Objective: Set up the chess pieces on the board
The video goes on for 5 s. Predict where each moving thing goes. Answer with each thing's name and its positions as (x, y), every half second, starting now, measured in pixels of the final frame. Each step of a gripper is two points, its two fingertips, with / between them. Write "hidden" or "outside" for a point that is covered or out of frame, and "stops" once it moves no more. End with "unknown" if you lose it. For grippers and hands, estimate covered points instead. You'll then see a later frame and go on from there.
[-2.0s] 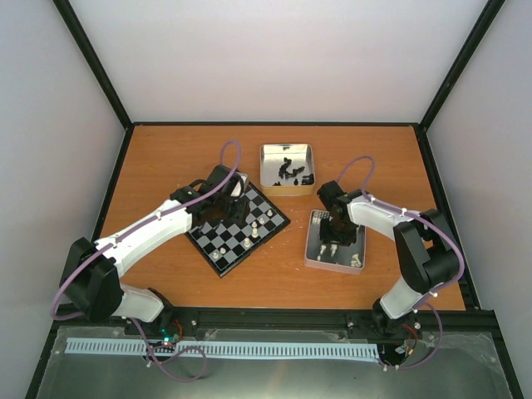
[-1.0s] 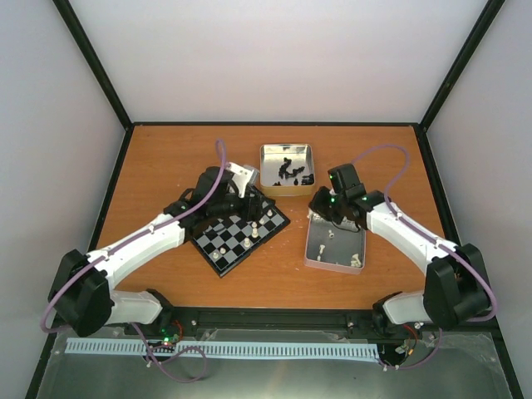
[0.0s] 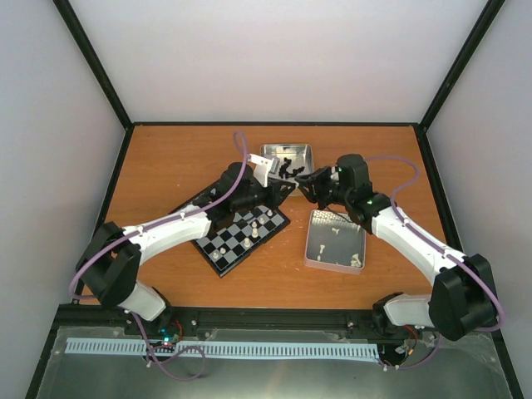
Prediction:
white chess pawn: (295, 185) hidden hidden hidden hidden (231, 244) stops
white chess rook: hidden hidden hidden hidden hidden hidden hidden (257, 161) (250, 188) (244, 207) (244, 208)
left gripper: (294, 188)/(295, 184) (269, 209)/(271, 205) (243, 230)/(246, 227) (232, 241)/(235, 238) (230, 244)/(235, 241) (239, 221)/(246, 217) (251, 197)/(254, 191) (253, 181)/(254, 176) (254, 172)/(256, 165) (244, 188)/(246, 180) (241, 204)/(244, 197)
right gripper: (296, 179)/(299, 185) (309, 188)/(313, 196) (322, 198)/(327, 206) (327, 202)/(332, 210) (327, 202)/(332, 210) (305, 189)/(308, 197) (272, 174)/(275, 179) (258, 161)/(262, 167) (253, 160)/(259, 169) (257, 172)/(265, 181) (270, 183)/(276, 193)

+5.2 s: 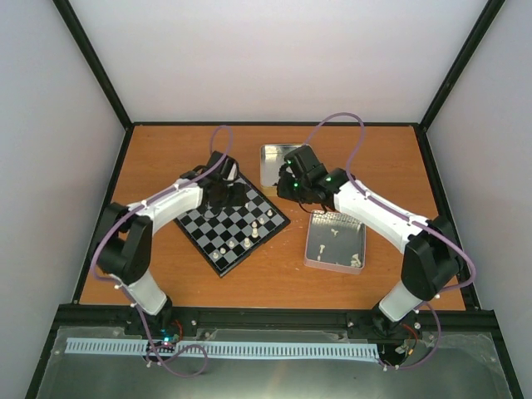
white chess rook: (246, 205) hidden hidden hidden hidden hidden hidden hidden (247, 205) (254, 211) (255, 212)
left gripper: (244, 207)/(247, 203) (245, 203)/(249, 200) (243, 200)/(247, 197) (232, 208)/(236, 205) (225, 215)/(229, 212) (223, 220)/(227, 218) (222, 225)/(226, 223) (224, 224)/(227, 221) (247, 208)/(246, 203) (254, 214)/(253, 210) (254, 217)/(251, 210)
right gripper: (278, 188)/(281, 197) (282, 191)/(285, 200) (284, 194)/(288, 202) (284, 194)/(288, 202) (284, 194)/(288, 202) (284, 194)/(288, 202) (284, 194)/(288, 202) (282, 194)/(286, 203) (258, 194)/(263, 202) (253, 203)/(258, 209) (256, 208)/(260, 213)

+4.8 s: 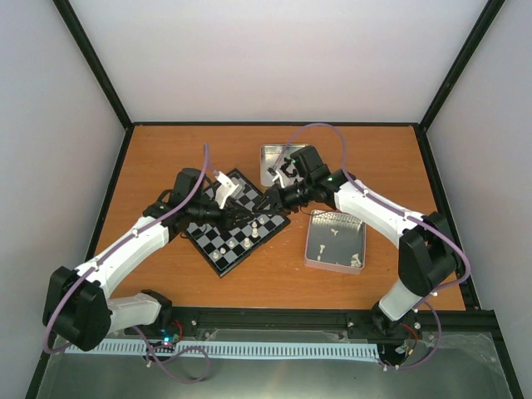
white chess rook: (254, 212) (256, 212) (267, 213) hidden hidden (278, 219) stops
white chess pawn: (322, 249) (322, 249) (322, 249) (322, 249) (322, 249) (322, 249) (322, 249) (322, 249) (321, 248) (295, 220) (281, 209)
left gripper: (255, 215)/(254, 210) (252, 219)/(249, 209) (238, 214)/(238, 203) (232, 212)/(235, 201) (232, 212)/(234, 200) (232, 212)/(234, 200) (232, 212)/(234, 200) (232, 212)/(234, 200) (233, 212)/(236, 201) (255, 213)/(259, 201) (269, 213)/(274, 202)
right gripper: (254, 208)/(259, 214) (258, 208)/(261, 212) (268, 211)/(271, 215) (272, 218)/(276, 221) (274, 220)/(278, 223) (299, 222)/(306, 225) (314, 231)/(323, 235) (315, 244)/(325, 247) (317, 242)/(323, 245) (294, 214)/(298, 219) (281, 206)/(283, 211)

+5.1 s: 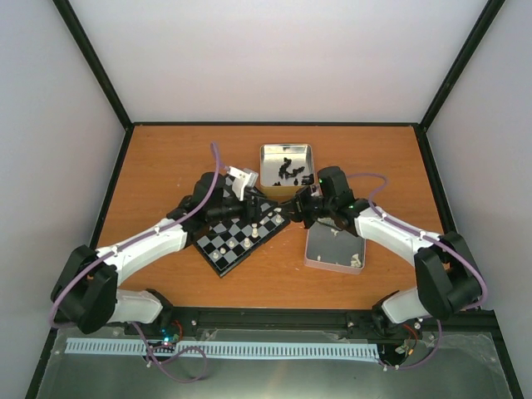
white chess pawn: (278, 209) (278, 206) (277, 204) (262, 211) hidden hidden hidden (242, 236) (242, 236) hidden hidden
left gripper: (271, 213)/(277, 203) (275, 208)/(277, 203) (276, 207)/(276, 203) (261, 213)/(261, 209) (239, 234)/(241, 231) (237, 239)/(241, 236) (239, 239)/(243, 236) (239, 235)/(244, 232) (239, 233)/(246, 229) (239, 236)/(245, 233) (238, 238)/(243, 235)
right gripper: (279, 206)/(281, 212) (279, 203)/(280, 208) (278, 200)/(279, 210) (287, 198)/(292, 214) (298, 201)/(308, 217) (304, 203)/(314, 218) (306, 204)/(316, 219) (312, 207)/(323, 221) (323, 213)/(334, 223) (329, 217)/(340, 225) (329, 217)/(340, 225)

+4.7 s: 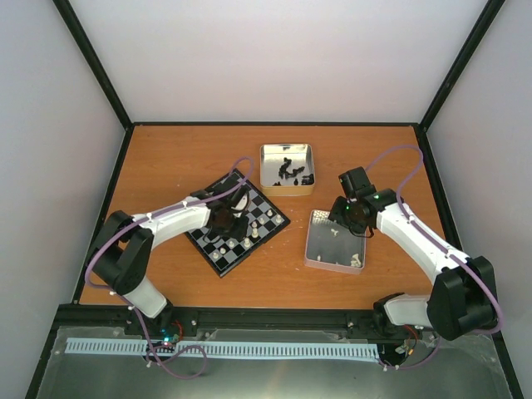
white chess pawn: (335, 232) (335, 232) (335, 232) (335, 232) hidden hidden hidden hidden (286, 197) hidden hidden
left gripper: (238, 239)/(244, 235) (238, 238)/(243, 235) (238, 236)/(244, 233) (239, 230)/(246, 226) (240, 228)/(246, 221) (241, 228)/(247, 220) (248, 223)/(254, 215) (264, 210)/(268, 202) (280, 196)/(280, 192) (280, 200)/(280, 195) (277, 199)/(278, 195)
right gripper: (329, 217)/(340, 225) (329, 217)/(340, 225) (329, 221)/(340, 227) (329, 229)/(340, 231) (330, 233)/(339, 234) (331, 232)/(337, 233) (327, 222)/(331, 225) (310, 207)/(311, 212) (283, 199)/(283, 203) (277, 200)/(278, 205) (276, 202)/(279, 208)

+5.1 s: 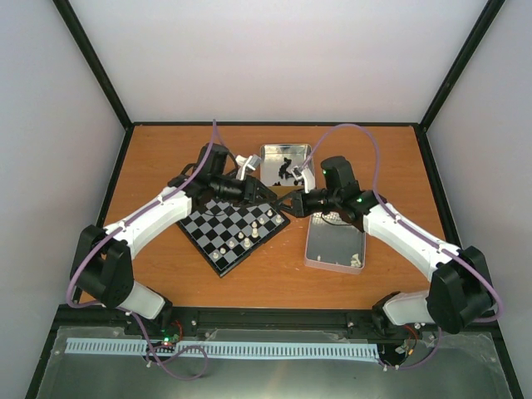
white chess pawn: hidden (262, 202) (252, 205) hidden hidden hidden (248, 229) stops
left gripper: (276, 199)/(277, 195) (263, 202)/(264, 199) (249, 211)/(252, 207) (247, 224)/(251, 221) (246, 232)/(251, 229) (247, 231)/(251, 229) (244, 225)/(250, 222) (241, 216)/(246, 209) (241, 214)/(246, 205) stops
right gripper: (275, 202)/(279, 209) (276, 203)/(281, 210) (286, 206)/(290, 213) (293, 210)/(296, 218) (297, 213)/(300, 221) (298, 213)/(301, 221) (306, 214)/(309, 223) (325, 237)/(334, 242) (333, 248)/(343, 252) (336, 252)/(347, 256) (338, 255)/(350, 258)

